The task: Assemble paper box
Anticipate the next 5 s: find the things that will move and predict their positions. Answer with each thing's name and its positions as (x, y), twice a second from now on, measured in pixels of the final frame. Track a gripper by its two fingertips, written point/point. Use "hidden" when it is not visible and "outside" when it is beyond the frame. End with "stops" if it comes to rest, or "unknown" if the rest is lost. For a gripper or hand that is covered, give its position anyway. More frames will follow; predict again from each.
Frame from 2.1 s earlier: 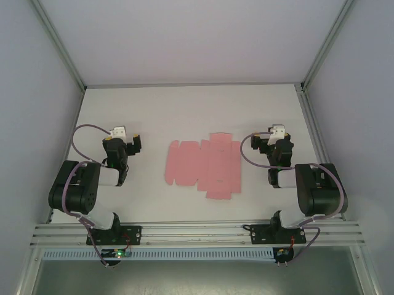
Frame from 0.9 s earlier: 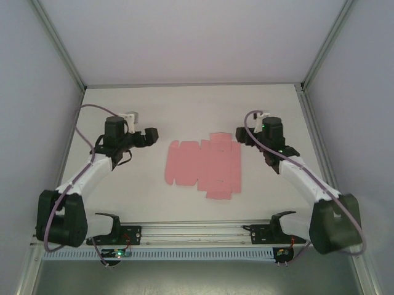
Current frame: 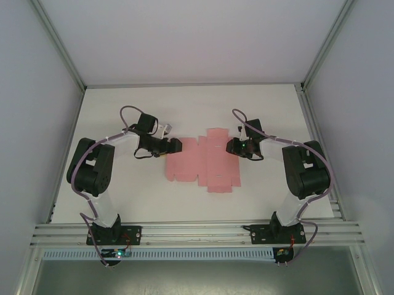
pink paper box: (204, 160) (207, 146) (210, 137) (212, 128) (211, 124) (202, 154) (201, 162) (203, 163) (203, 161) (203, 159) (204, 156)
robot's left gripper: (172, 153)/(183, 150) (180, 137)/(180, 137) (184, 130)/(184, 130) (175, 127)/(176, 127) (174, 125)/(174, 125) (140, 135)/(160, 134) (140, 141)/(160, 136) (159, 133)/(176, 128) (170, 137)/(187, 134) (177, 135)/(193, 132) (161, 139)/(179, 138)
robot's right gripper: (227, 148)/(231, 150) (230, 132)/(243, 133) (249, 128)/(256, 124) (250, 131)/(251, 128) (246, 133)/(246, 133) (226, 144)/(226, 144) (216, 137)/(216, 137) (213, 138)/(213, 138) (213, 137)/(213, 137) (215, 139)/(215, 138) (226, 133)/(226, 133)

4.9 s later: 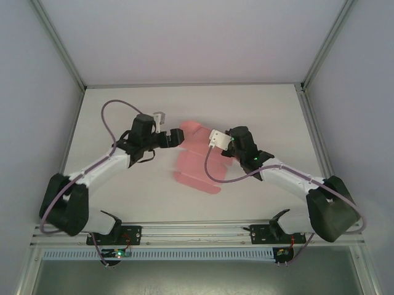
pink paper box: (204, 157) (204, 155) (204, 155) (205, 156) (211, 156) (212, 155) (212, 156) (212, 158) (211, 160) (208, 160) (207, 159)
robot's left gripper: (165, 136)/(183, 134) (152, 150)/(170, 145) (170, 141)/(186, 138) (175, 142)/(192, 141) (155, 143)/(175, 141) (155, 131)/(173, 126) (179, 137)/(188, 137) (189, 147)/(196, 150) (192, 144)/(198, 147) (193, 139)/(194, 140) (190, 139)/(191, 139)
robot's right gripper: (223, 134)/(223, 134) (225, 134)/(225, 134) (224, 136)/(224, 136) (223, 137)/(223, 137) (223, 135)/(223, 134) (220, 132)/(220, 132) (220, 132)/(220, 132) (219, 135)/(219, 135) (216, 140)/(216, 140) stops

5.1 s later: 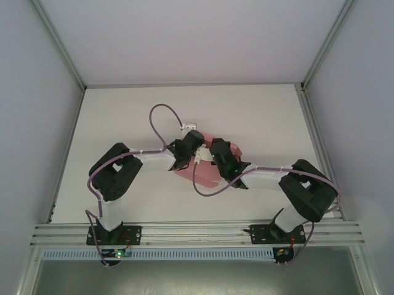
pink paper box: (207, 159) (207, 160) (206, 161) (205, 160) (201, 152) (199, 149) (199, 146) (199, 141) (199, 140) (199, 143) (196, 144)
robot's left gripper: (190, 140)/(191, 140) (185, 140)/(194, 141) (181, 141)/(193, 144) (191, 142)/(191, 142) (184, 137)/(184, 137) (183, 135)/(183, 135) (183, 132)/(183, 132) (181, 130)/(181, 130) (179, 127)/(179, 127) (183, 131)/(183, 131) (180, 131)/(180, 131)
robot's right gripper: (215, 140)/(215, 140) (215, 141)/(215, 141) (216, 142)/(216, 142) (213, 140)/(213, 140) (216, 131)/(233, 113) (223, 127)/(243, 113) (214, 132)/(231, 118) (226, 134)/(246, 120) (232, 138)/(253, 127) (221, 128)/(241, 115) (214, 130)/(234, 117)

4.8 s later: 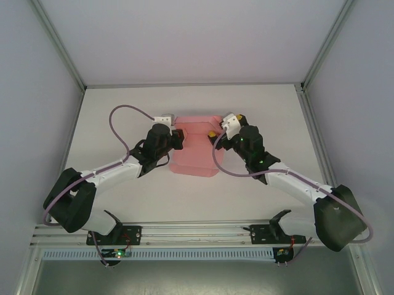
pink paper box: (197, 145) (195, 144) (194, 143) (192, 144) (195, 137) (203, 129) (199, 133) (191, 140) (176, 143) (175, 137) (202, 152)
robot's left gripper: (183, 131)/(183, 131) (174, 129)/(174, 129) (177, 131)/(177, 131) (178, 132)/(178, 132) (180, 129)/(180, 129) (181, 126)/(181, 126) (175, 130)/(175, 130) (174, 124)/(174, 124) (183, 115)/(183, 115) (199, 138)/(199, 138) (213, 158)/(205, 160)
robot's right gripper: (211, 130)/(231, 117) (234, 133)/(255, 119) (227, 122)/(235, 115) (209, 137)/(214, 128) (212, 115)/(213, 115) (216, 103)/(216, 103) (206, 112)/(211, 110) (222, 117)/(243, 107) (244, 126)/(265, 121) (248, 131)/(270, 127) (247, 134)/(268, 130)

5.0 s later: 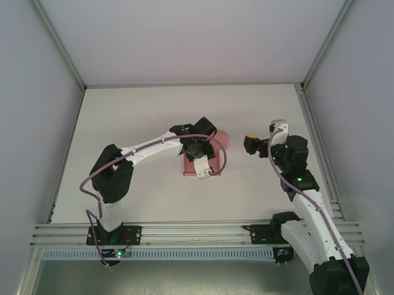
pink paper box: (202, 152) (202, 152) (202, 152) (202, 152) (203, 147) (204, 138) (203, 135) (201, 145) (197, 152) stops
robot's left gripper: (213, 157)/(206, 160) (229, 141)/(214, 159) (155, 107)/(176, 113) (170, 129)/(182, 136) (183, 138)/(184, 138) (185, 125)/(185, 125) (189, 123)/(189, 123) (188, 135)/(190, 135) (172, 145)/(191, 148) (169, 146)/(186, 139) (181, 150)/(187, 146)
robot's right gripper: (247, 134)/(268, 130) (245, 136)/(265, 130) (226, 134)/(238, 120) (219, 142)/(225, 131) (220, 138)/(220, 138) (218, 124)/(219, 124) (217, 125)/(217, 125) (218, 138)/(218, 138) (214, 145)/(214, 145) (212, 149)/(213, 149) (209, 161)/(220, 154)

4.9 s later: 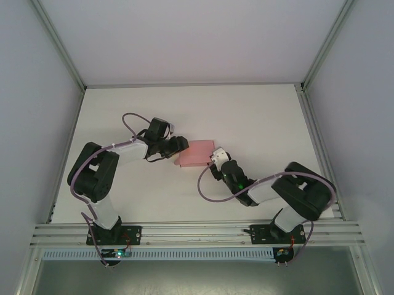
pink paper box: (197, 153) (196, 152) (195, 152) (198, 149) (207, 145) (216, 140) (219, 139) (212, 146) (205, 155) (199, 162) (199, 162)
robot's left gripper: (180, 150)/(189, 146) (180, 148)/(183, 146) (179, 147)/(180, 146) (179, 146)/(180, 146) (177, 129)/(191, 133) (198, 136)/(205, 157) (200, 137)/(204, 151) (202, 141)/(205, 150) (189, 154)/(190, 163) (185, 161)/(186, 169) (184, 161)/(186, 169)
robot's right gripper: (210, 159)/(218, 154) (207, 174)/(223, 160) (212, 143)/(228, 142) (202, 145)/(209, 148) (210, 135)/(214, 139) (224, 132)/(227, 139) (225, 135)/(227, 142) (226, 129)/(233, 147) (241, 123)/(256, 119) (212, 153)/(222, 143) (216, 155)/(219, 153)

